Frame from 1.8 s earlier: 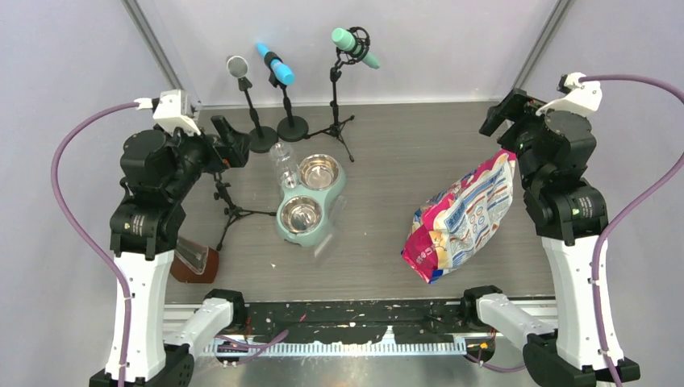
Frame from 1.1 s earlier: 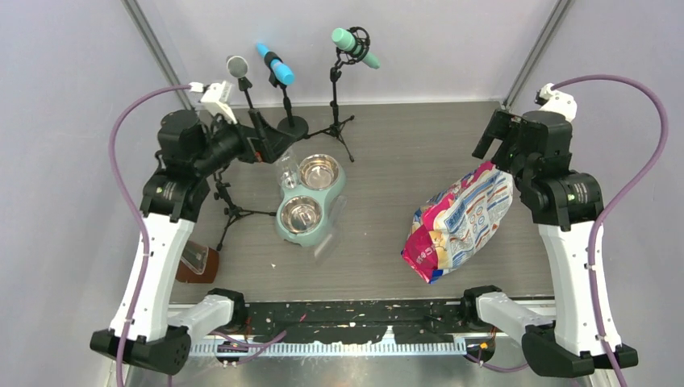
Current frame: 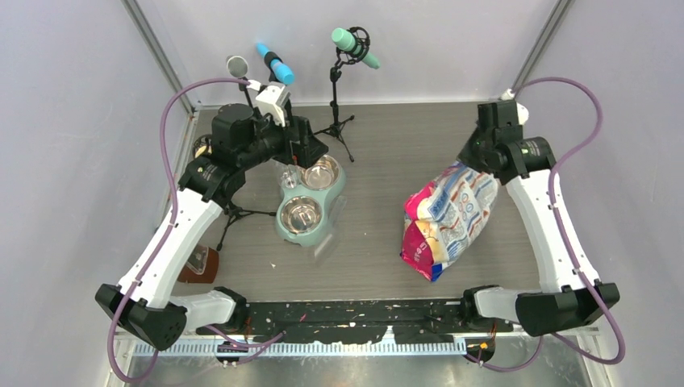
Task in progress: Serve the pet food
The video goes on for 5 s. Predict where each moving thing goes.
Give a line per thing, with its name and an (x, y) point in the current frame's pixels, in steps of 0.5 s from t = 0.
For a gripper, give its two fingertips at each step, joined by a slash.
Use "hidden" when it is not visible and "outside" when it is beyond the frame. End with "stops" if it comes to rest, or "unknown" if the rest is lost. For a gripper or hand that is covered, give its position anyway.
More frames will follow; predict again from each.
colourful pet food bag: (451, 219) (416, 181) (415, 180) (415, 180) (415, 180) (414, 180) (407, 185) (400, 190) stops
robot's left gripper: (300, 138)/(328, 147) (298, 141)/(327, 149) (303, 140)/(330, 148) (352, 150)/(376, 159) (360, 164)/(381, 160) (375, 178)/(392, 175) (374, 195)/(385, 196) (352, 187)/(366, 188) (335, 143)/(355, 145) (361, 158)/(372, 158) (362, 158)/(371, 157)
robot's right gripper: (462, 158)/(463, 159) (421, 127)/(421, 127) (414, 91)/(442, 107) (428, 122)/(456, 134) (455, 174)/(476, 191) (437, 189)/(457, 206) (428, 190)/(447, 205) (409, 207)/(423, 224) (425, 159)/(437, 165) (385, 156)/(401, 158) (381, 146)/(394, 149)

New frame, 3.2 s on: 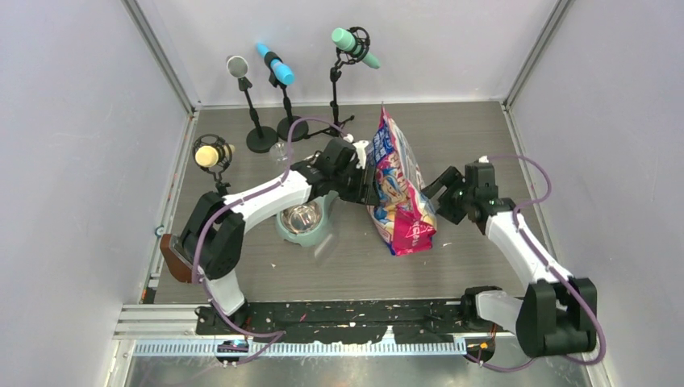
robot's left gripper: (367, 201)/(380, 203) (335, 163)/(352, 162) (351, 147)/(367, 149) (362, 158)/(372, 157) (362, 159)/(370, 159) (360, 161)/(368, 161) (358, 162)/(367, 161) (356, 161)/(367, 161) (354, 160)/(367, 159) stops
robot's right gripper: (419, 195)/(436, 211) (418, 184)/(437, 201) (402, 156)/(417, 159) (382, 153)/(396, 155) (381, 139)/(387, 140) (380, 130)/(392, 133) (379, 133)/(389, 136) (383, 133)/(394, 136) (378, 136)/(393, 141) (373, 138)/(397, 144) (381, 128)/(395, 132)

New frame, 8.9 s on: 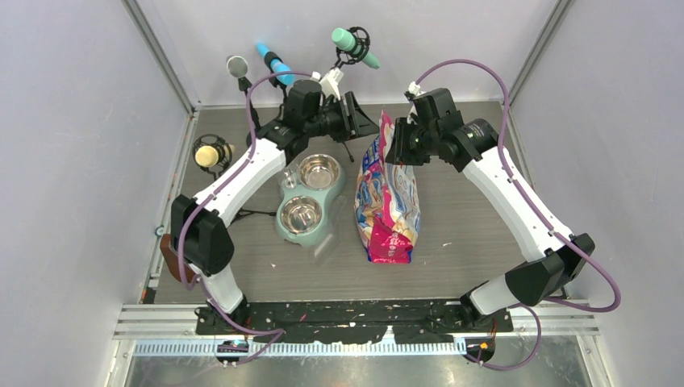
robot's left gripper: (370, 132)/(379, 129) (369, 127)/(378, 124) (374, 128)/(380, 127) (375, 130)/(379, 129) (375, 129)/(379, 128) (377, 130)/(381, 129) (379, 135)/(383, 134) (377, 145)/(383, 145) (371, 161)/(381, 162) (372, 167)/(382, 168) (377, 169)/(383, 168)

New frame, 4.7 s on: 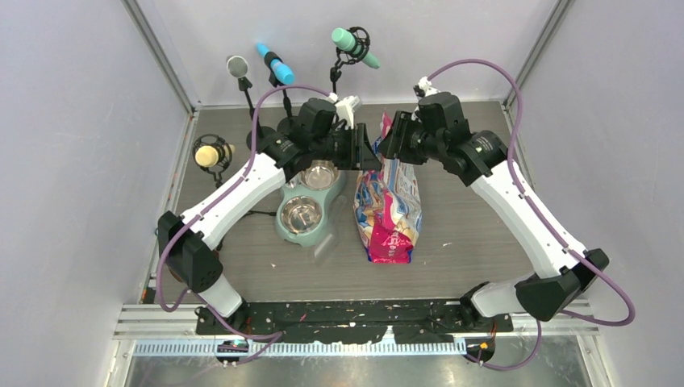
robot's left gripper: (374, 168)/(382, 168) (379, 168)/(383, 168) (380, 168)/(385, 167) (383, 168)/(383, 168) (381, 166)/(381, 166) (380, 163)/(380, 163) (373, 157)/(373, 157) (373, 159)/(374, 159) (369, 162)/(380, 161) stops
robot's right gripper: (378, 151)/(392, 153) (388, 154)/(399, 156) (387, 156)/(396, 157) (387, 160)/(392, 160) (387, 160)/(388, 160) (393, 156)/(394, 156) (407, 155)/(408, 155) (397, 158)/(407, 156) (384, 155)/(397, 155) (388, 156)/(391, 156) (391, 156)/(392, 156)

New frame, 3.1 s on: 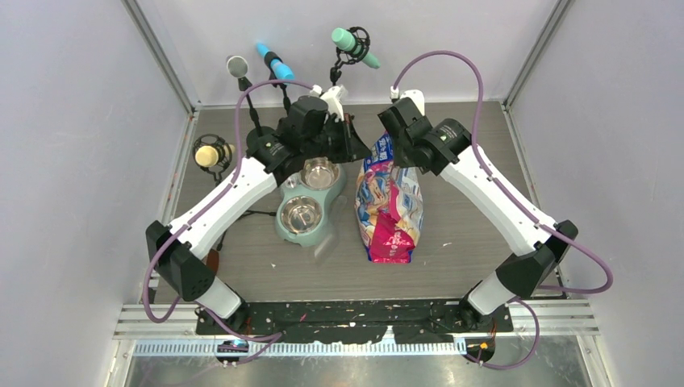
robot's left gripper: (371, 154)/(371, 154) (372, 159)/(375, 159) (369, 162)/(379, 161) (373, 167)/(384, 167) (366, 157)/(380, 156) (373, 158)/(384, 156) (373, 158)/(380, 157) (378, 164)/(379, 163) (380, 162)/(380, 162) stops
robot's right gripper: (407, 156)/(408, 156) (395, 158)/(407, 157) (384, 155)/(395, 155) (389, 157)/(391, 157) (392, 155)/(393, 155) (382, 153)/(382, 153) (382, 153)/(382, 153) (382, 155)/(383, 155) (384, 156)/(392, 155) (384, 156)/(385, 155) (389, 154)/(390, 154)

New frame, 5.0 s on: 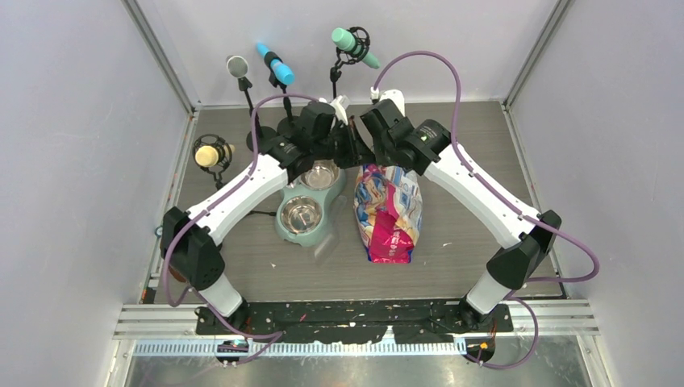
robot's left gripper: (375, 158)/(375, 158) (365, 150)/(366, 150) (376, 157)/(388, 155) (385, 153)/(399, 153) (390, 159)/(406, 160) (388, 158)/(404, 158) (390, 156)/(401, 156) (392, 162)/(398, 162) (384, 166)/(396, 169) (394, 171)/(395, 171) (395, 169)/(396, 169)
robot's right gripper: (391, 154)/(391, 154) (410, 152)/(411, 152) (403, 150)/(403, 150) (408, 148)/(409, 148) (406, 148)/(406, 148) (406, 148)/(407, 148) (406, 149)/(406, 149) (405, 151)/(405, 151) (404, 153)/(405, 153) stops

